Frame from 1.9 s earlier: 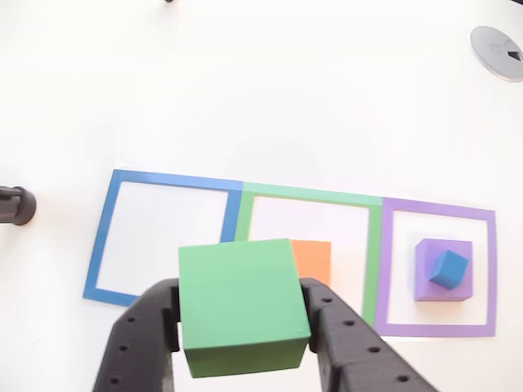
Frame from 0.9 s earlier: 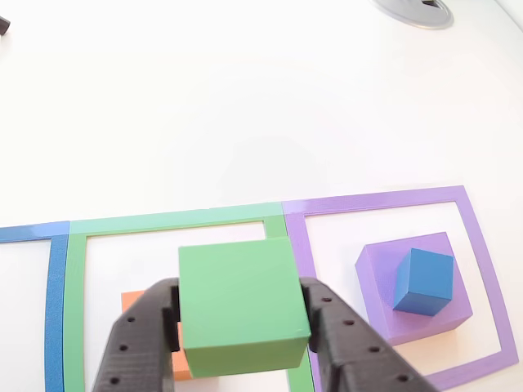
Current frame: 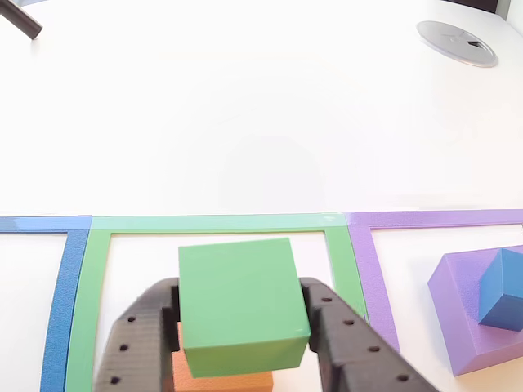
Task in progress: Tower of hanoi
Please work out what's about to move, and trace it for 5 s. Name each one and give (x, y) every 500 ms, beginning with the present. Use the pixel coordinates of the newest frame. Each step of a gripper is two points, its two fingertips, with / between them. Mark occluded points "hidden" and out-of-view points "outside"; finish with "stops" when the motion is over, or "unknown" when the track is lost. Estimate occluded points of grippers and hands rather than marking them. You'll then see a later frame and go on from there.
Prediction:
green cube: (243, 307) (243, 307) (243, 307) (234, 326) (205, 364) (177, 245) (134, 229) (83, 268) (17, 361) hidden hidden
small blue cube: (512, 290) (521, 284) (521, 282) (516, 298) (470, 328) (355, 214) (285, 181) (246, 197) (229, 280) (221, 314) (226, 315)
large purple block: (492, 310) (508, 306) (514, 302) (510, 313) (457, 333) (353, 216) (287, 185) (251, 200) (235, 287) (229, 323) (234, 326)
black robot gripper: (172, 281)/(306, 280) (172, 281)/(306, 280) (172, 281)/(306, 280) (150, 281)/(302, 279) (170, 281)/(302, 279) (256, 284)/(302, 280) (256, 284)/(302, 280) (159, 283)/(302, 280) (88, 288)/(302, 279) (75, 290)/(302, 279) (103, 288)/(303, 279)

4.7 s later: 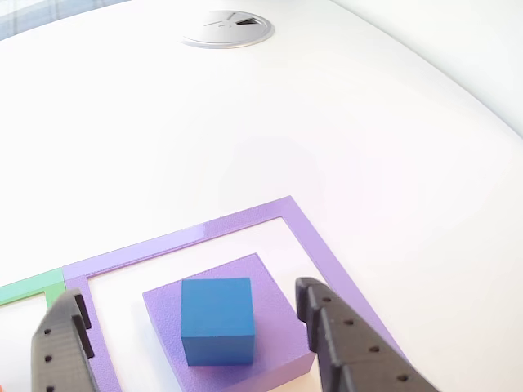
green cube: hidden hidden hidden hidden hidden (184, 276) (218, 256) (272, 230) (280, 317) (280, 359) (269, 357)
small blue cube: (218, 321) (231, 311) (244, 301) (255, 291) stops
large purple block: (228, 331) (238, 323) (249, 316) (257, 310) (295, 285) (336, 258) (373, 238) (409, 230) (471, 308) (502, 345) (503, 344)
black robot gripper: (75, 291)/(302, 279) (121, 287)/(303, 279) (167, 283)/(303, 279) (206, 280)/(304, 279) stops

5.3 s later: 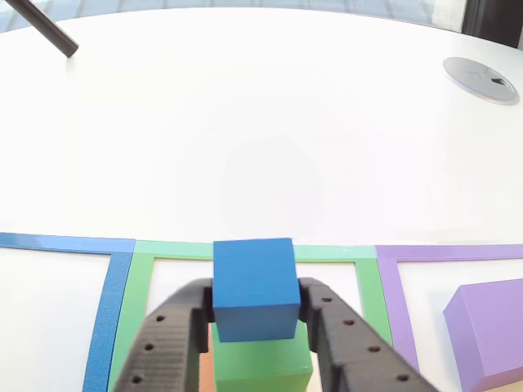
green cube: (261, 347) (245, 336) (239, 363) (218, 328) (188, 297) (123, 290) (63, 323) hidden hidden hidden hidden
small blue cube: (256, 290) (255, 296) (251, 330) (225, 307) (191, 287) (121, 278) (51, 314) hidden hidden hidden hidden
large purple block: (501, 336) (494, 319) (483, 343) (409, 305) (334, 270) (256, 244) (220, 247) (184, 315) (158, 320) (136, 335) (128, 327)
black robot gripper: (207, 280)/(305, 279) (205, 280)/(303, 279) (109, 284)/(302, 279) (190, 284)/(302, 280) (256, 284)/(302, 280) (256, 284)/(302, 280) (208, 281)/(302, 279) (24, 303)/(302, 279) (9, 318)/(302, 279) (0, 335)/(302, 279) (0, 339)/(302, 279)

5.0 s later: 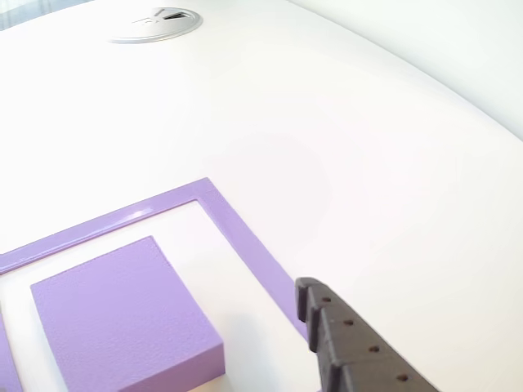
green cube: hidden hidden hidden hidden hidden hidden hidden hidden hidden (331, 245) (419, 346)
small blue cube: hidden hidden hidden hidden hidden hidden (92, 315) hidden hidden (342, 237) (446, 333)
large purple block: (128, 327) (161, 298) (177, 293) (193, 290) (208, 270) stops
black robot gripper: (0, 339)/(302, 279) (0, 327)/(302, 279) (23, 306)/(302, 279) (77, 290)/(303, 279) (107, 285)/(307, 279) stops

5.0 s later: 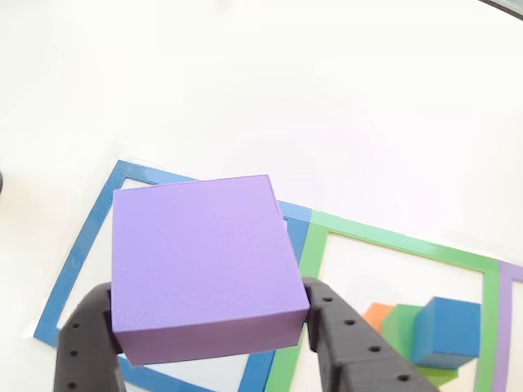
green cube: (419, 346) (500, 388) hidden hidden hidden hidden hidden hidden (250, 219) (213, 256) (184, 315)
small blue cube: (446, 333) (521, 377) hidden hidden hidden hidden hidden (368, 330) (255, 208) (216, 241) (187, 293)
large purple block: (208, 270) (208, 270) (208, 270) (208, 270) (208, 282) (206, 342) (204, 388) (165, 299) (106, 218) (49, 261) (11, 321)
black robot gripper: (107, 285)/(307, 279) (107, 285)/(307, 279) (107, 285)/(307, 279) (107, 285)/(307, 279) (104, 286)/(307, 279) (88, 288)/(304, 279) (118, 287)/(302, 279) (249, 283)/(302, 279) (233, 285)/(302, 279) (119, 290)/(302, 279) (58, 293)/(302, 279)

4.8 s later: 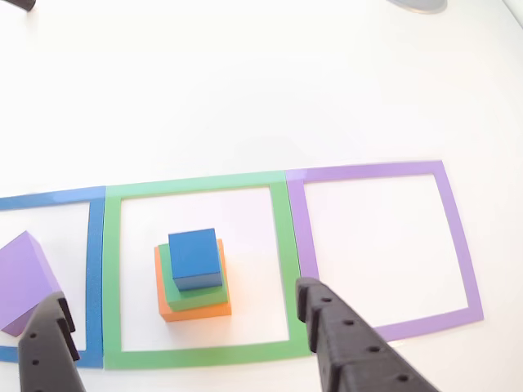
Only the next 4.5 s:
green cube: (193, 276) (174, 360) (185, 361) (204, 351) (220, 346) (235, 347) (243, 349) hidden (297, 263) (350, 235)
small blue cube: (195, 259) (177, 332) (189, 328) (212, 314) (231, 309) (249, 310) (257, 310) stops
large purple block: (18, 284) (3, 364) (2, 376) (2, 359) (2, 347) (2, 344) (2, 342) (26, 369) (129, 239) (198, 204)
black robot gripper: (59, 293)/(302, 279) (58, 293)/(302, 279) (59, 293)/(302, 279) (87, 288)/(302, 279) (124, 282)/(302, 279) (199, 280)/(302, 279) (206, 280)/(305, 279) stops

